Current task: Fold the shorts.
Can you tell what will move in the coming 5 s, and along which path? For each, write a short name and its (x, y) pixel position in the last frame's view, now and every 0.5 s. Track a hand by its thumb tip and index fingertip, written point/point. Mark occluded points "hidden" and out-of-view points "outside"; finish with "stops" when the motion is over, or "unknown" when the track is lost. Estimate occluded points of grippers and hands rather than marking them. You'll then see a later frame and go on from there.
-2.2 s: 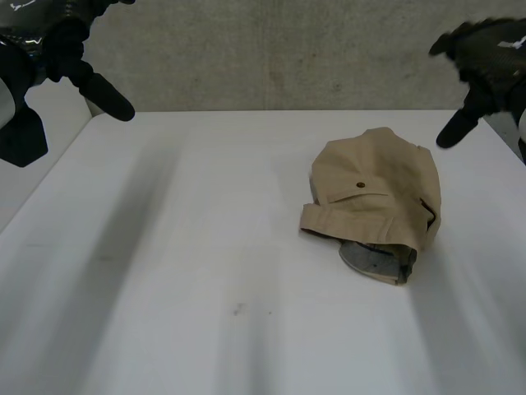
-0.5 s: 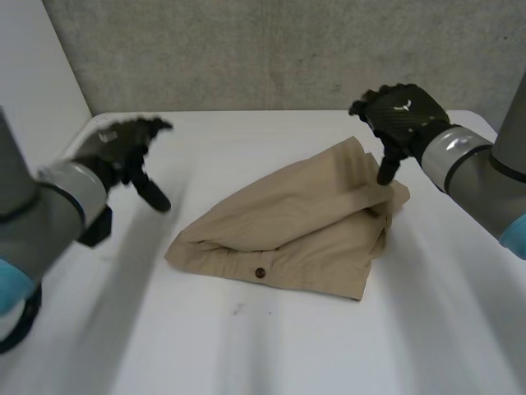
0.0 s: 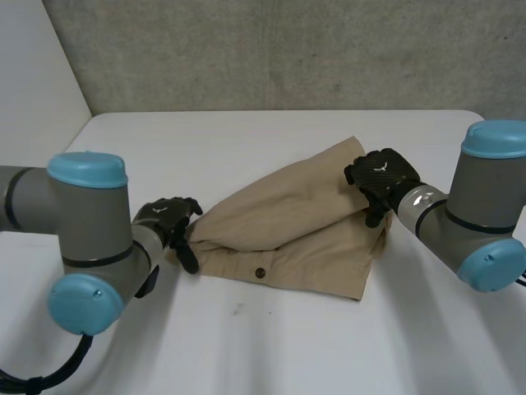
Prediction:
khaki shorts: (300, 229) (302, 224) (158, 190) (221, 210) (285, 230) (319, 225) (333, 203) (346, 200) (359, 209) (359, 206) (359, 195)
left black robot hand: (194, 270)/(201, 212) (194, 235)/(196, 216) (60, 118)/(56, 95) (137, 163)/(151, 111) (215, 208)/(247, 127) (216, 223)/(245, 134) (166, 220)/(179, 136) (179, 235)/(190, 168) (235, 263)/(254, 221) (238, 239)/(258, 191) (223, 229)/(244, 181)
right black robot hand: (371, 225)/(349, 182) (370, 193)/(356, 167) (367, 244)/(340, 176) (363, 242)/(330, 173) (360, 240)/(319, 170) (367, 202)/(334, 144) (381, 139)/(367, 103) (397, 182)/(385, 148) (414, 297)/(394, 250) (427, 280)/(417, 255) (450, 239)/(443, 215)

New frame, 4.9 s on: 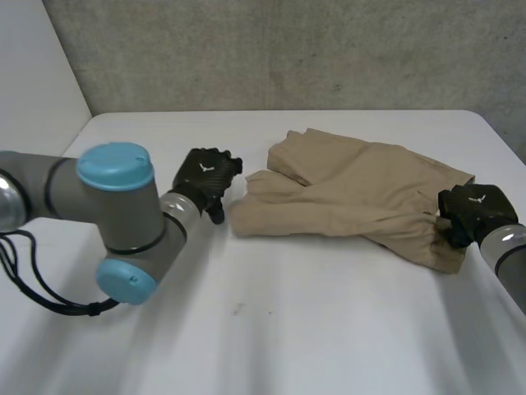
khaki shorts: (359, 195) (359, 195) (361, 196) (361, 196) (359, 192) (311, 270) (320, 238) (327, 220) (329, 219) (329, 221) (329, 223)
left black robot hand: (219, 221)/(240, 170) (240, 261)/(260, 221) (252, 240)/(267, 205) (253, 227)/(265, 201) (224, 202)/(238, 177) (134, 317)/(155, 288) (198, 219)/(213, 195) (243, 163)/(256, 119) (228, 166)/(241, 101) (204, 181)/(217, 108) (181, 196)/(193, 115)
right black robot hand: (450, 239)/(443, 215) (450, 239)/(442, 216) (447, 245)/(440, 220) (446, 246)/(440, 221) (450, 239)/(441, 216) (432, 321)/(404, 296) (433, 246)/(415, 221) (438, 199)/(429, 152) (412, 202)/(402, 145) (371, 217)/(352, 169) (329, 233)/(303, 194)

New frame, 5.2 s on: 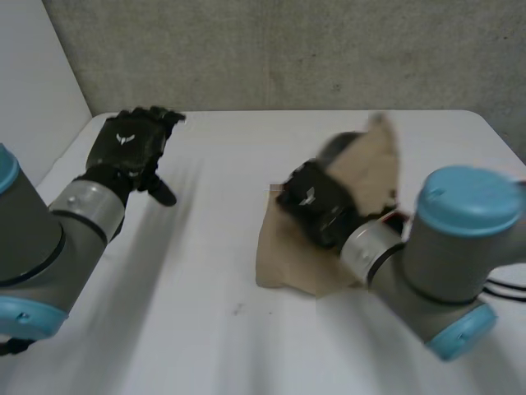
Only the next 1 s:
khaki shorts: (329, 224) (313, 237) (314, 238)
left black robot hand: (172, 202)/(183, 118) (246, 214)/(260, 138) (261, 237)/(278, 167)
right black robot hand: (312, 239)/(283, 203) (339, 248)/(307, 189) (367, 224)/(347, 163)

